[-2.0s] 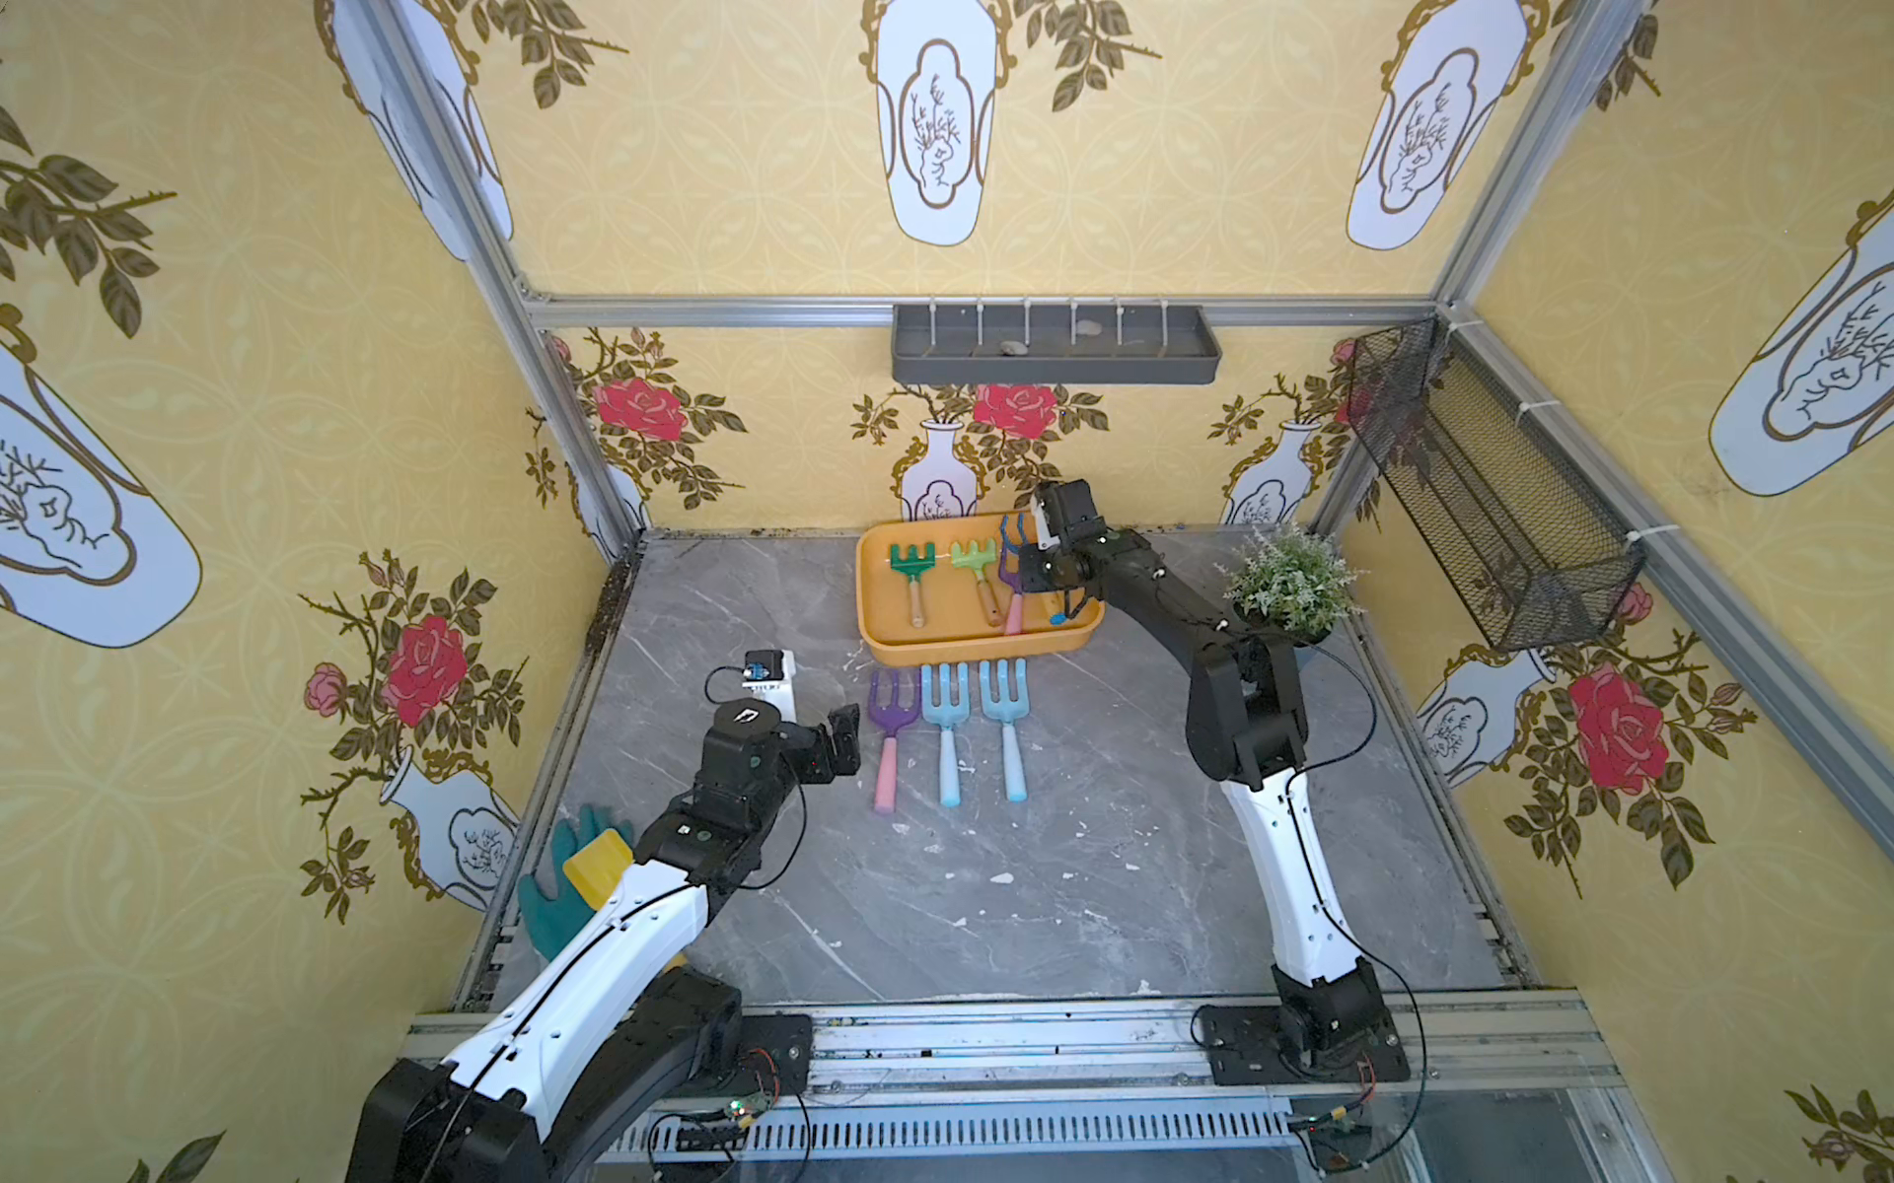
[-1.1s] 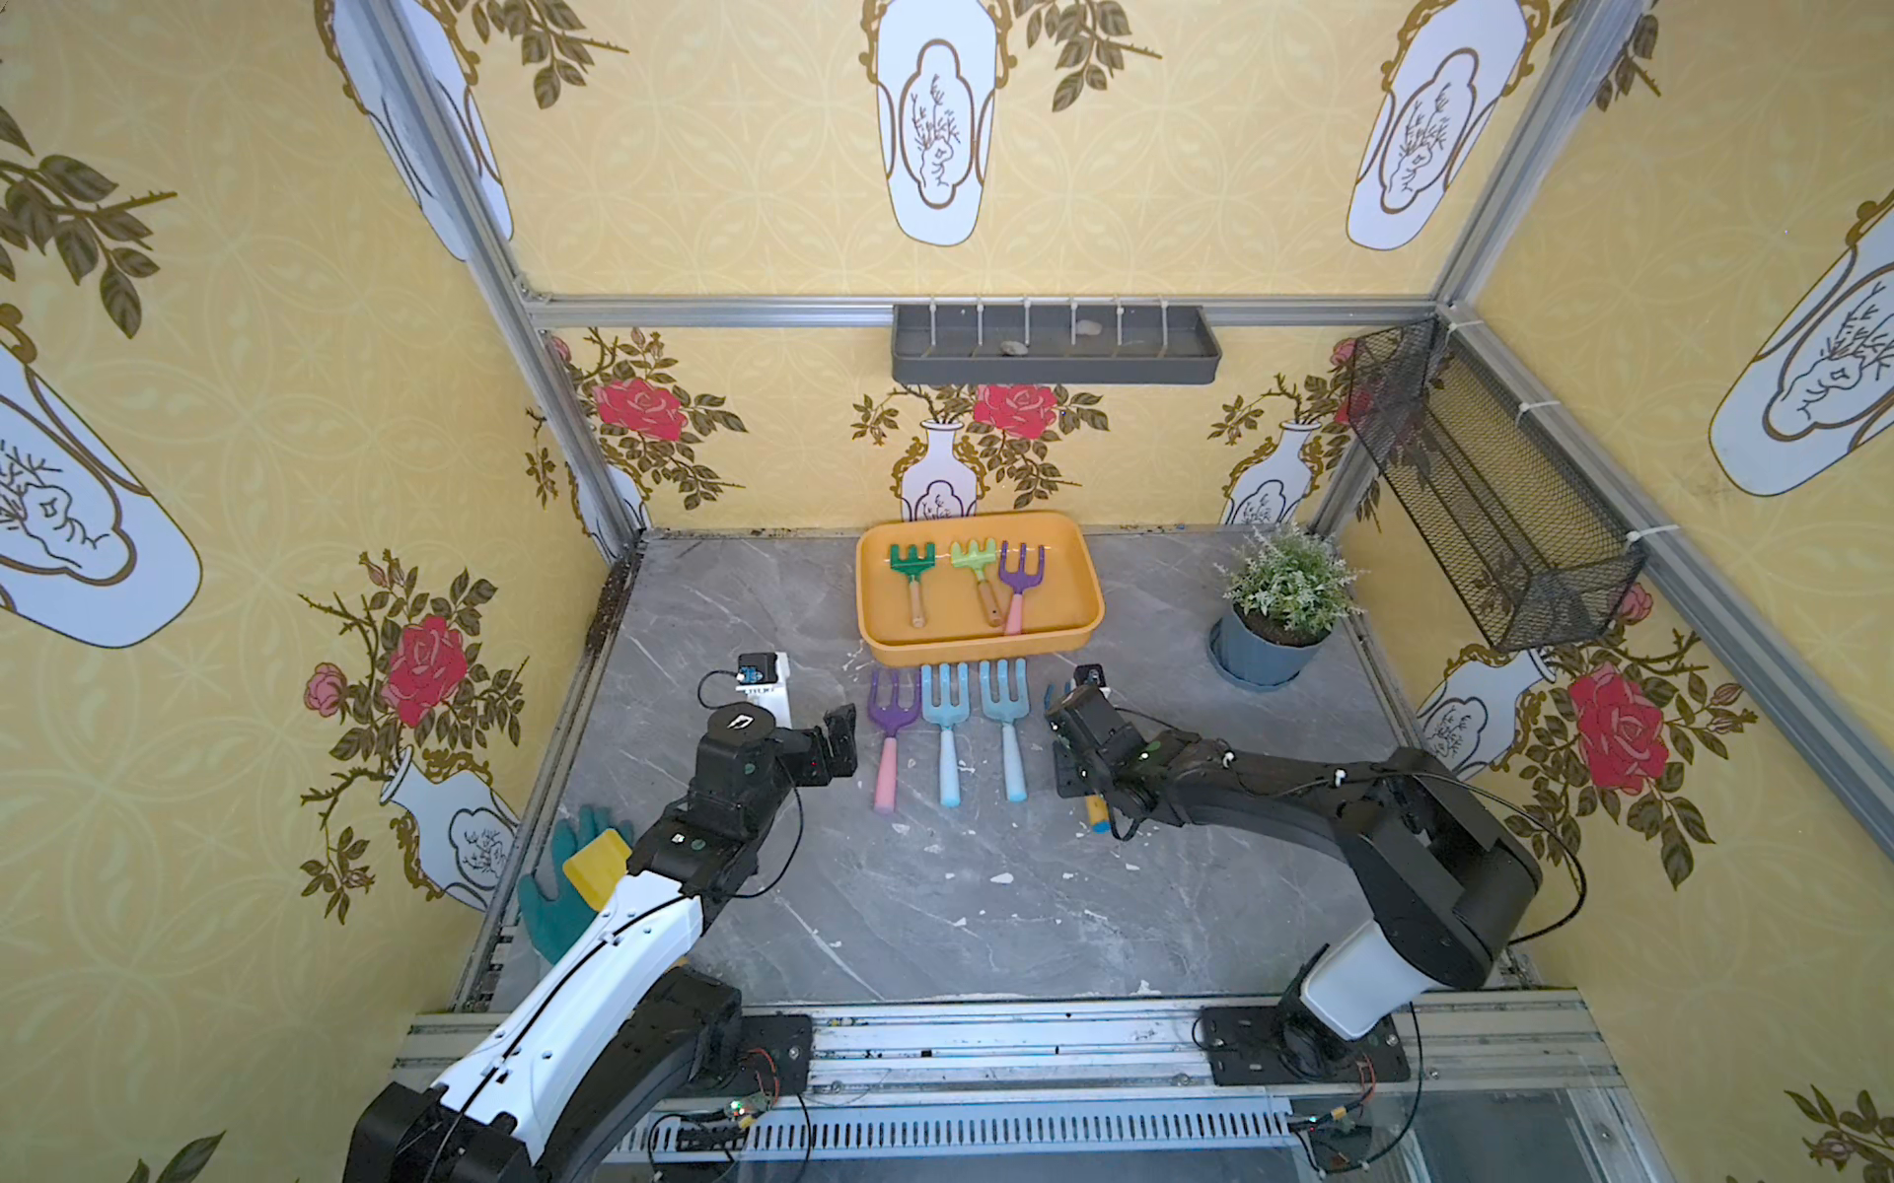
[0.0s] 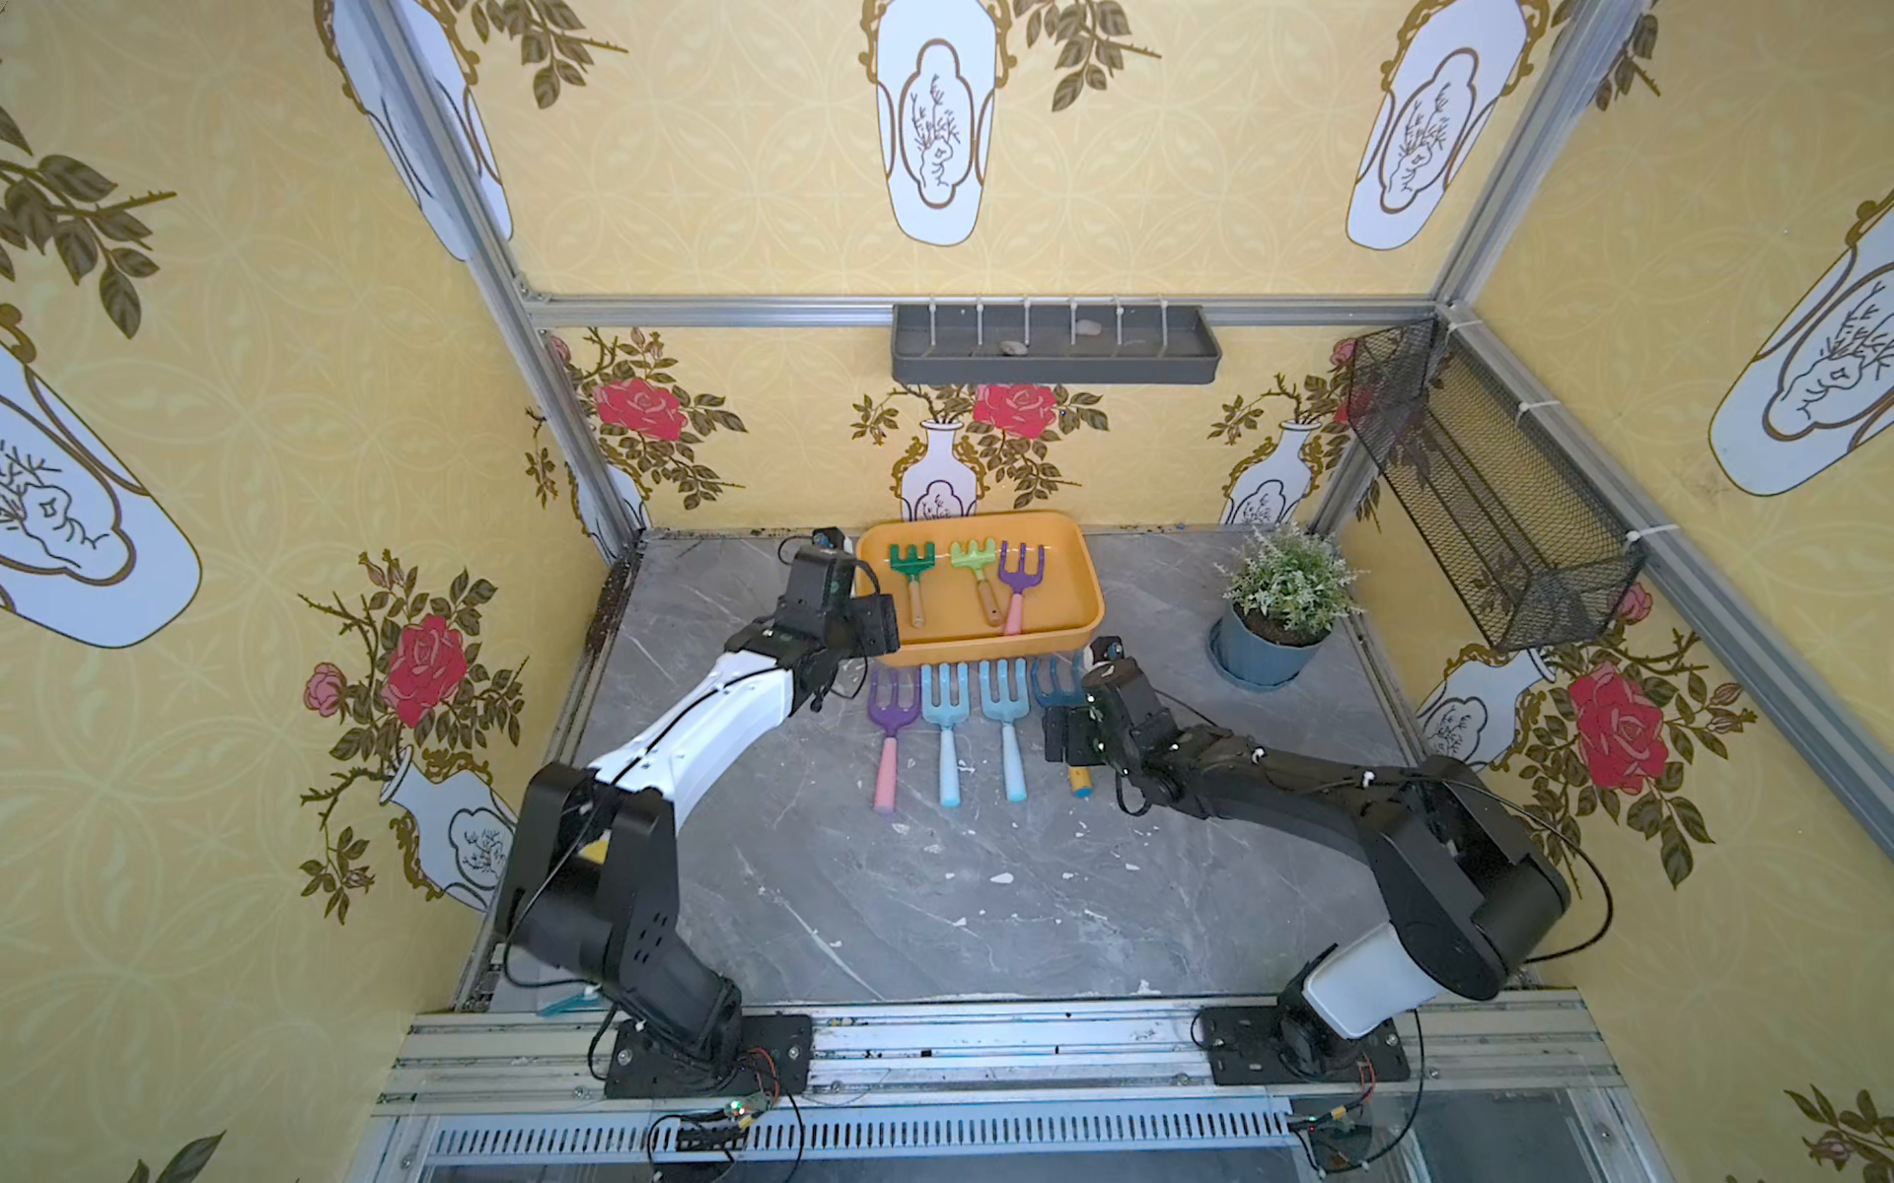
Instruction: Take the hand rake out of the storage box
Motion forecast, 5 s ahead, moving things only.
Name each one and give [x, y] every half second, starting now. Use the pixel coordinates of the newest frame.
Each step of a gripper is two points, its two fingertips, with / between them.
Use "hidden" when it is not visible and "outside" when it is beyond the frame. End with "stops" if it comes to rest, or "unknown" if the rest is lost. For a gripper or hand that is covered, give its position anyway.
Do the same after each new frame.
dark green rake with wooden handle: [914, 577] hidden hidden [929, 577] hidden hidden [876, 890] stops
left gripper: [894, 603]/[870, 603] [917, 602]/[888, 603] [935, 603]/[902, 606] [932, 604]/[909, 607] [933, 634]/[918, 637] [916, 766]/[900, 767] [892, 911]/[872, 911] [908, 894]/[876, 894] [944, 668]/[906, 671] [984, 616]/[948, 621] [1003, 599]/[972, 605]
right gripper: [1048, 728]/[1077, 728] [1066, 724]/[1092, 724] [1080, 721]/[1104, 721] [1080, 719]/[1104, 719] [1087, 712]/[1113, 713] [1089, 716]/[1116, 717] [1086, 728]/[1113, 728] [1087, 728]/[1114, 728] [1095, 728]/[1119, 728] [1105, 724]/[1129, 726] [1112, 722]/[1135, 725]

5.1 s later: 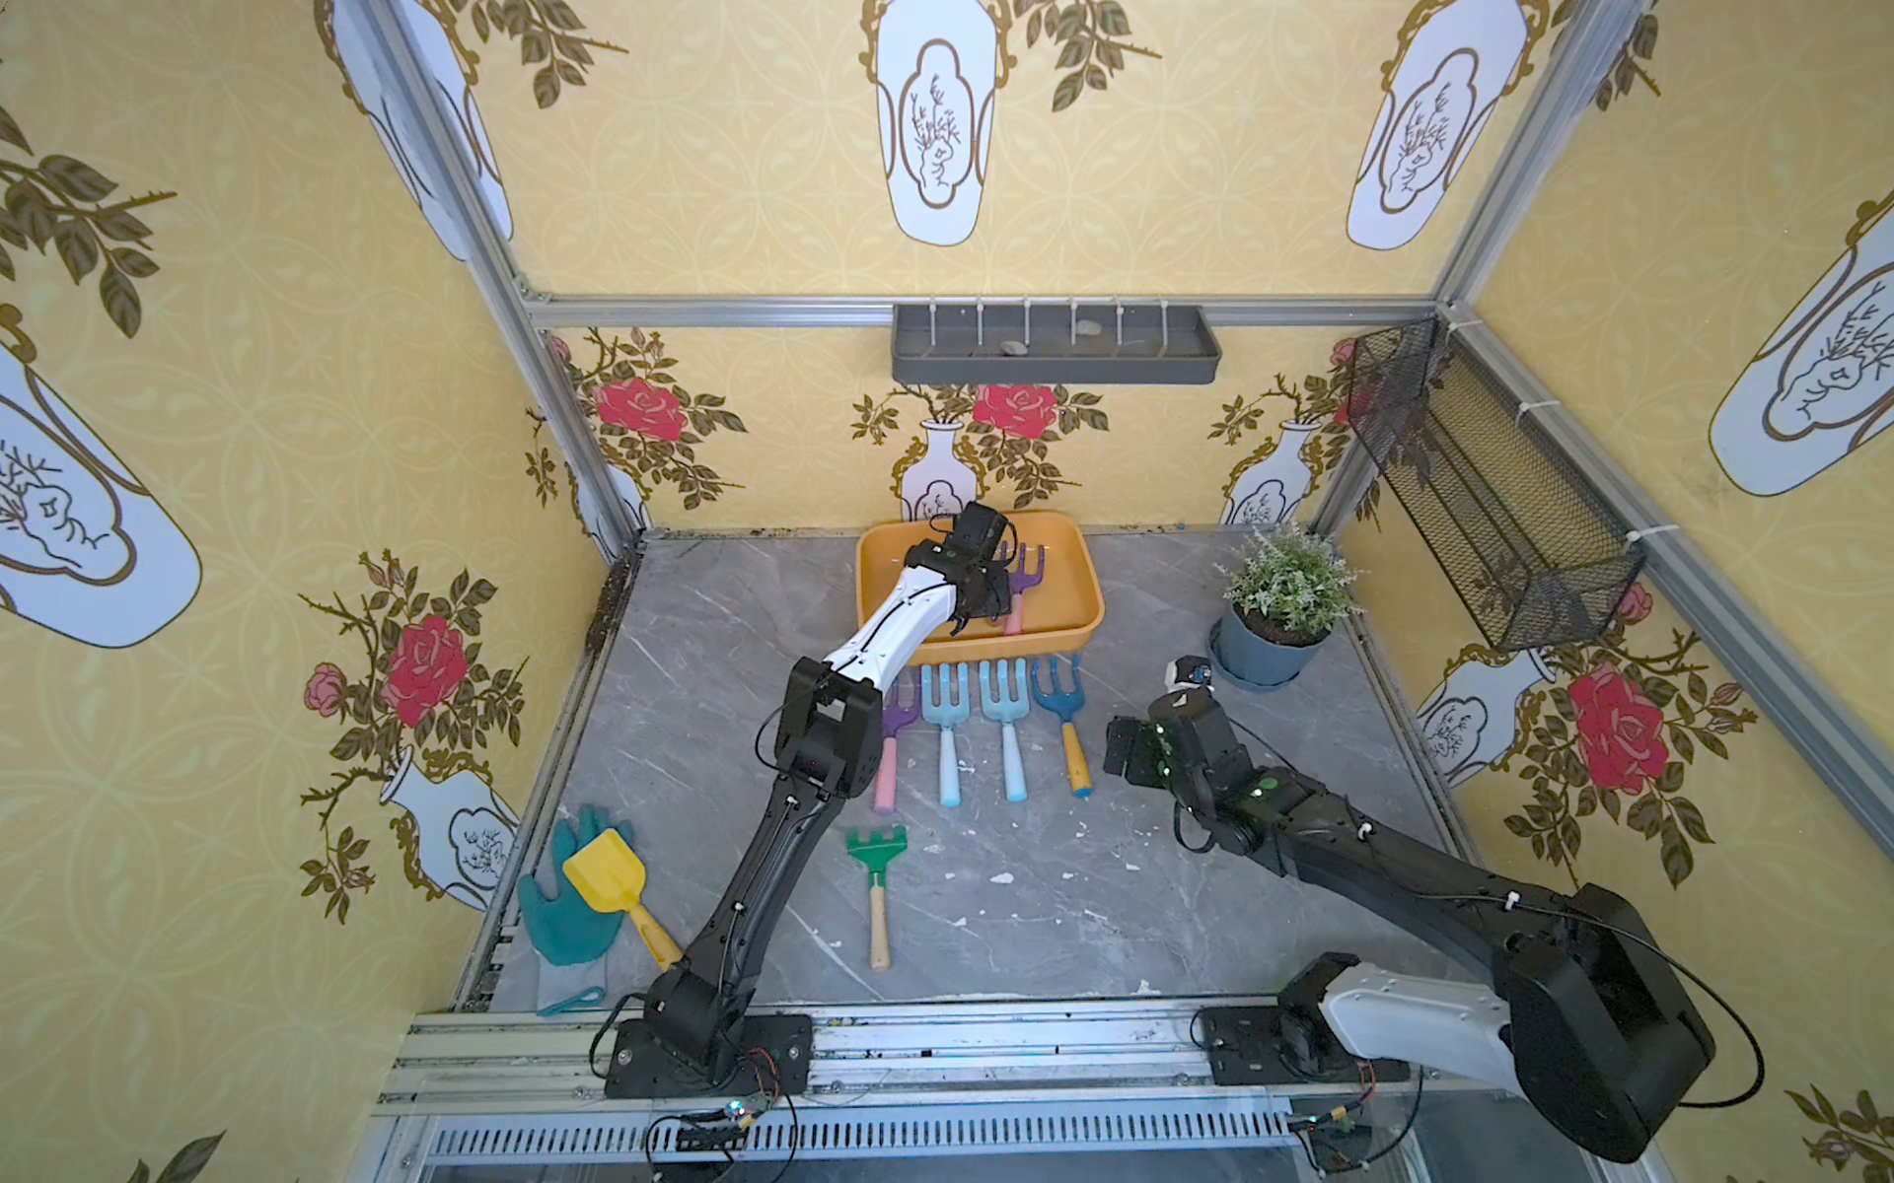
light green rake with wooden handle: hidden [965, 577] [970, 582] [958, 584] [952, 641] [945, 829] [944, 867] stops
left gripper: [1003, 603]/[974, 609] [968, 609]/[950, 612] [970, 603]/[955, 606] [963, 611]/[948, 614] [955, 678]/[940, 681] [953, 860]/[936, 860] [959, 887]/[933, 887] [970, 852]/[934, 852] [924, 751]/[887, 756] [870, 734]/[840, 740] [865, 736]/[836, 742]
right gripper: [1113, 722]/[1136, 725] [1107, 725]/[1131, 725] [1107, 724]/[1131, 724] [1111, 720]/[1135, 721] [1114, 719]/[1138, 722] [1103, 736]/[1129, 736] [1102, 736]/[1128, 736] [1105, 723]/[1132, 723] [1082, 645]/[1108, 645] [1032, 559]/[1053, 562] [1019, 554]/[1040, 557]

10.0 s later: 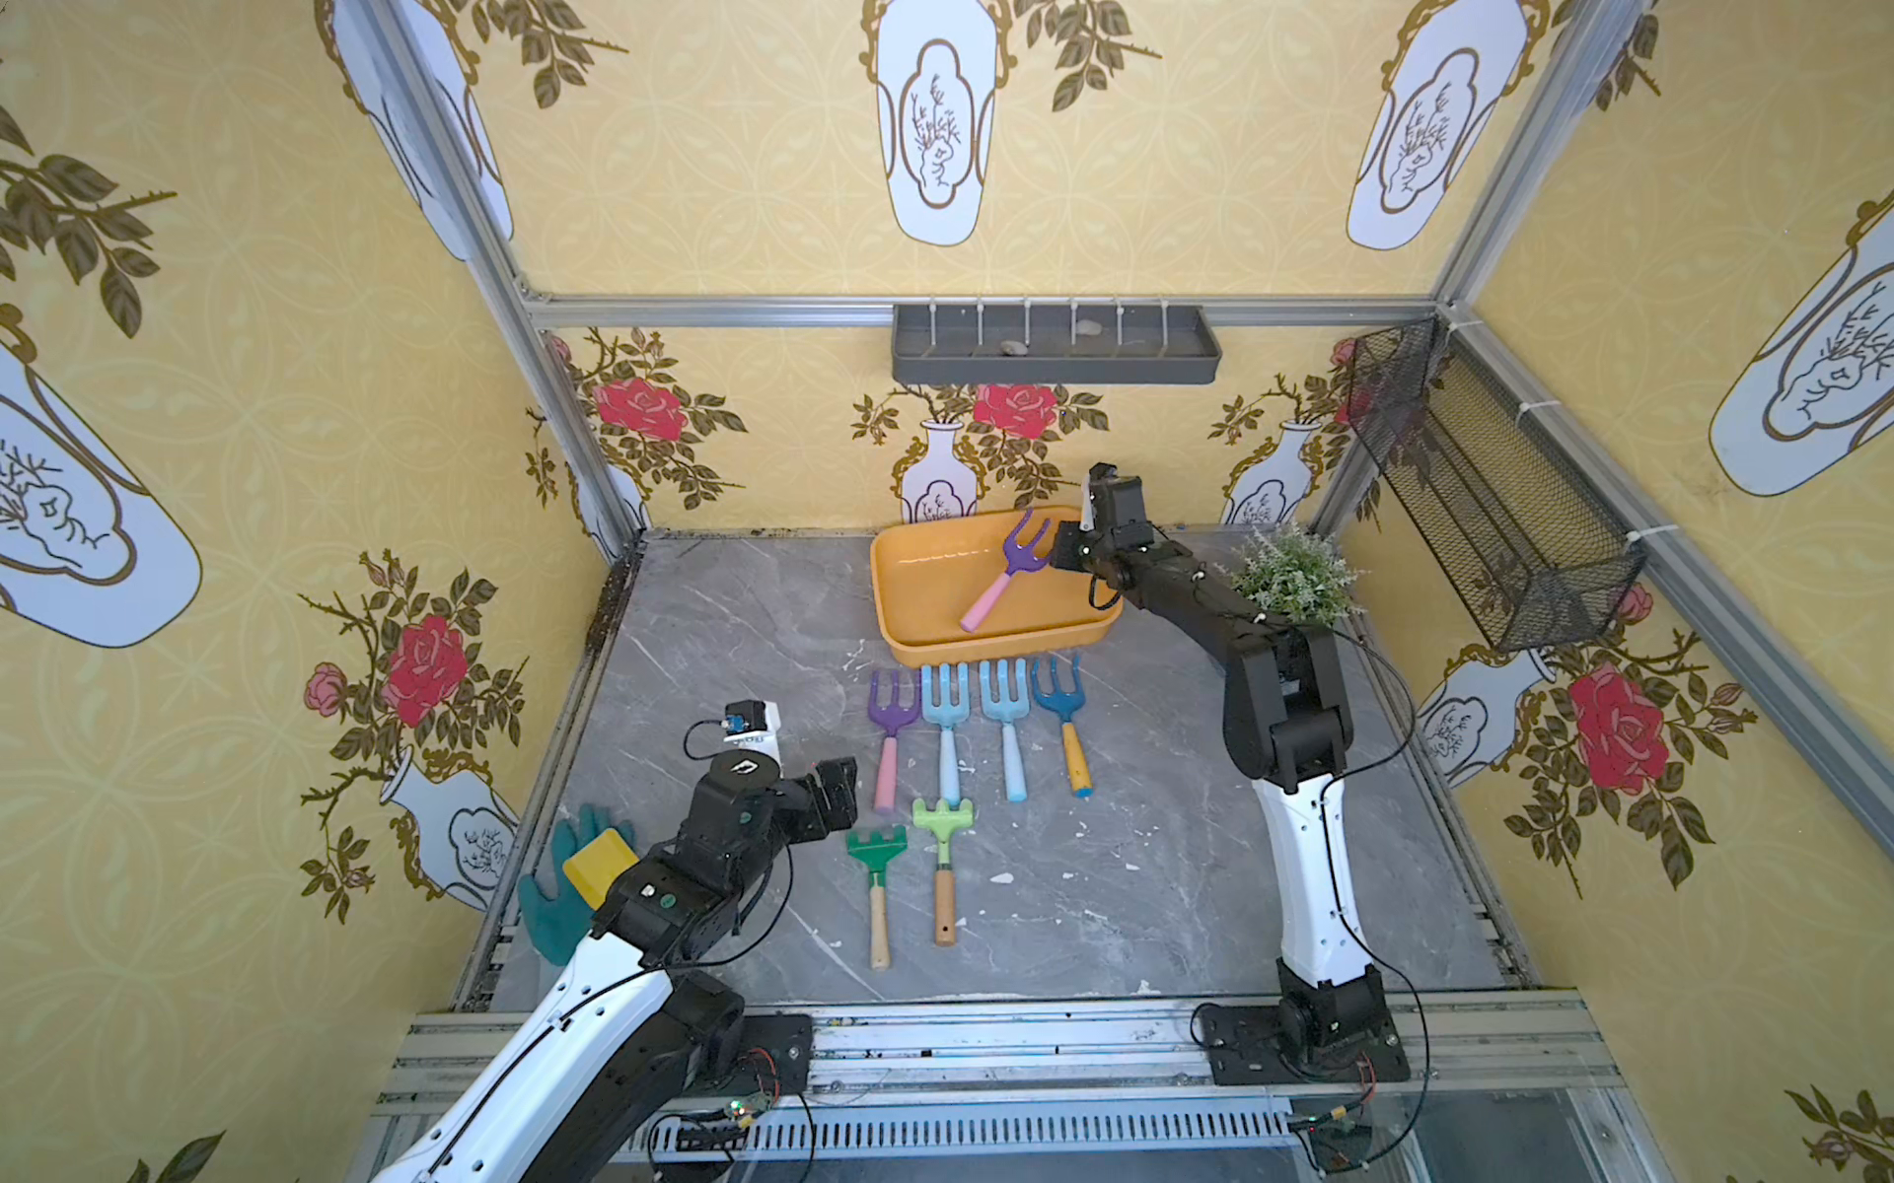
purple rake with pink handle: [1009, 571] [1019, 582] [1027, 594] [1029, 594] [1030, 583] [1037, 575] [1015, 693] [1015, 792] [1024, 860] stops
left gripper: [852, 760]/[823, 763] [869, 744]/[839, 748] [891, 704]/[858, 710] [887, 717]/[856, 722] [882, 722]/[852, 728] [869, 729]/[839, 737] [859, 740]/[829, 749] [856, 747]/[826, 755] [853, 753]/[823, 759] [850, 754]/[823, 760] [816, 740]/[789, 752]
right gripper: [1051, 541]/[1065, 544] [1037, 551]/[1055, 554] [1018, 565]/[1042, 568] [1012, 590]/[1040, 591] [1021, 597]/[1039, 594] [1028, 592]/[1046, 589] [1011, 722]/[1031, 717] [1008, 821]/[1029, 818] [1014, 885]/[1034, 884] [1007, 899]/[1036, 899] [1042, 747]/[1074, 744]

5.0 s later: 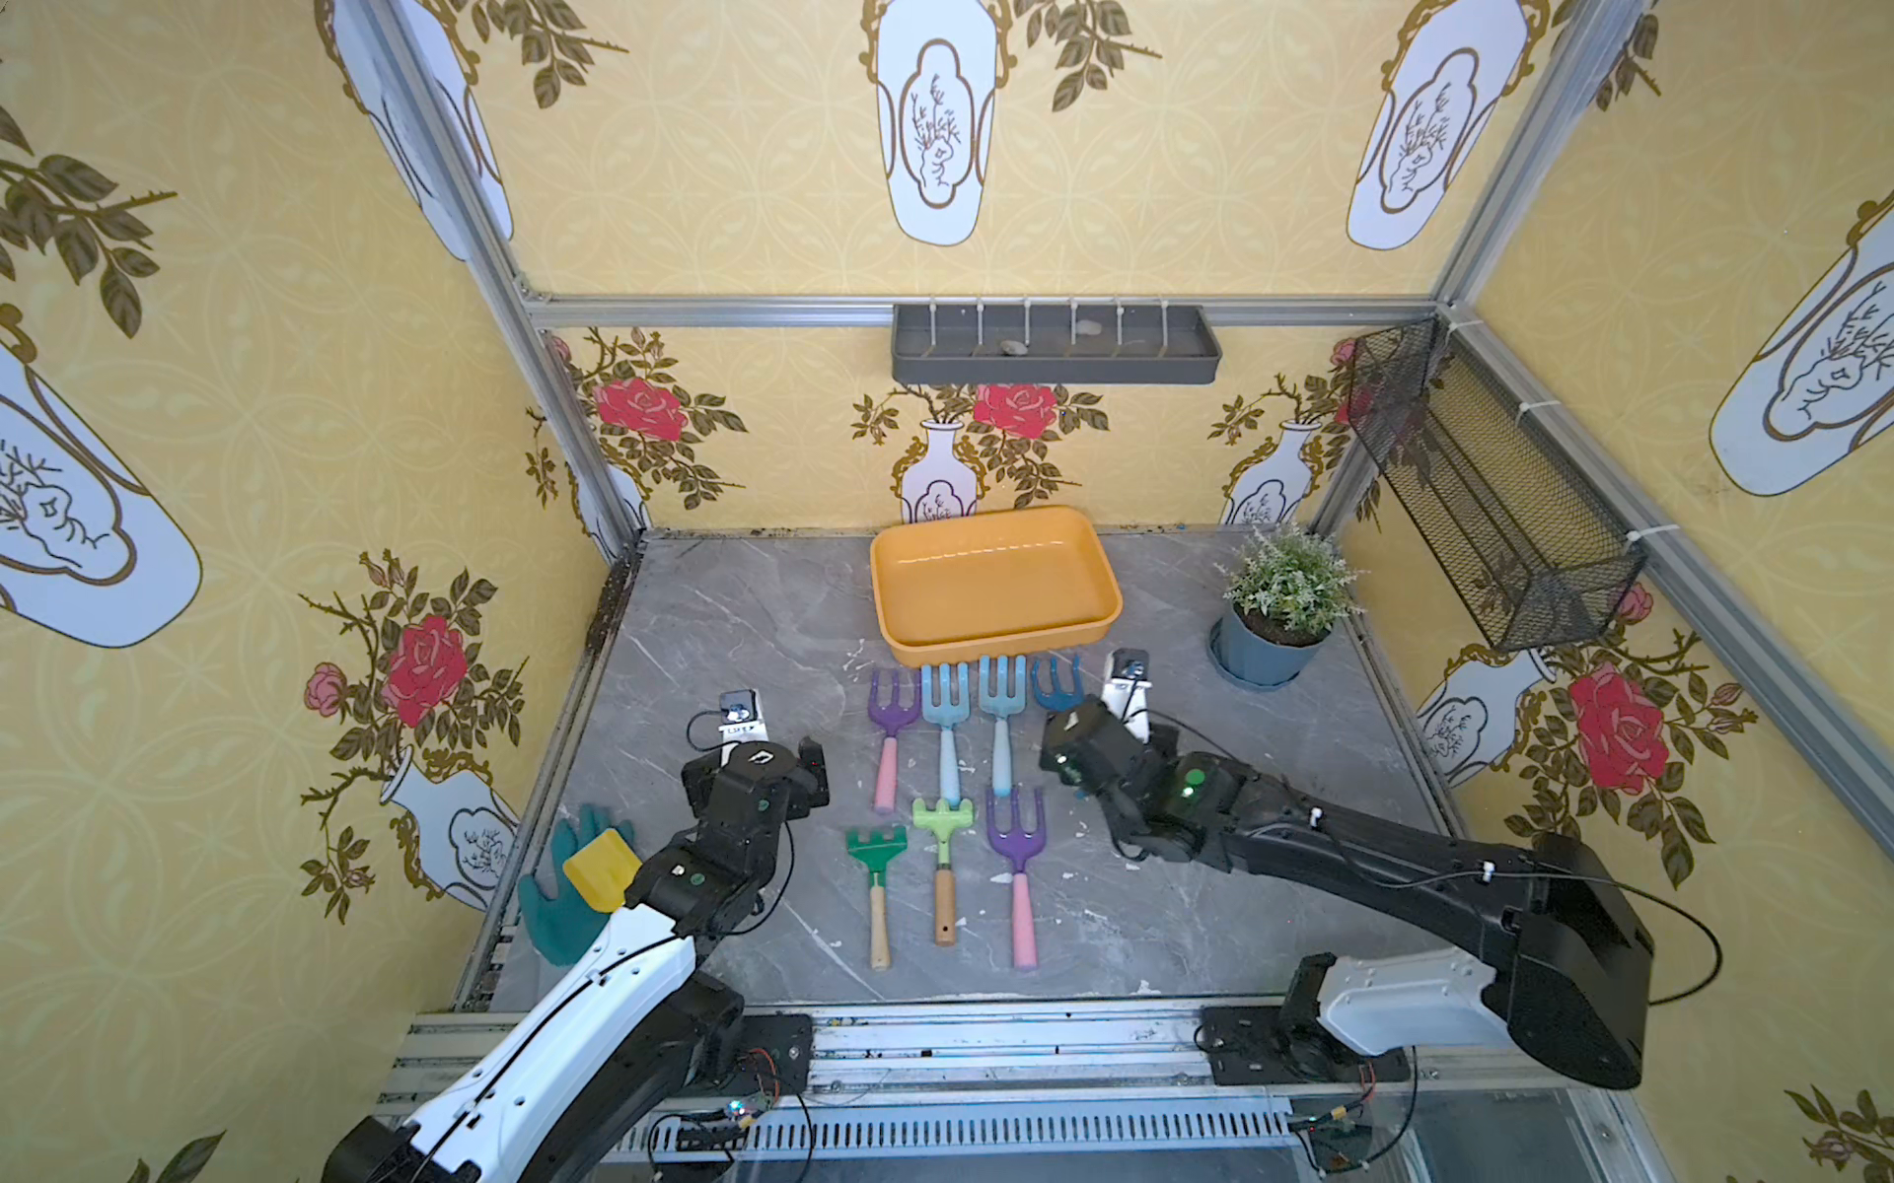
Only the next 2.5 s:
left gripper: [814, 739]/[787, 751] [734, 719]/[707, 751] [748, 714]/[720, 751] [760, 712]/[729, 749] stops
right gripper: [1045, 736]/[1077, 733] [1178, 701]/[1207, 707] [1212, 708]/[1241, 724] [1233, 716]/[1263, 730] [1246, 718]/[1277, 733] [1246, 713]/[1278, 733]

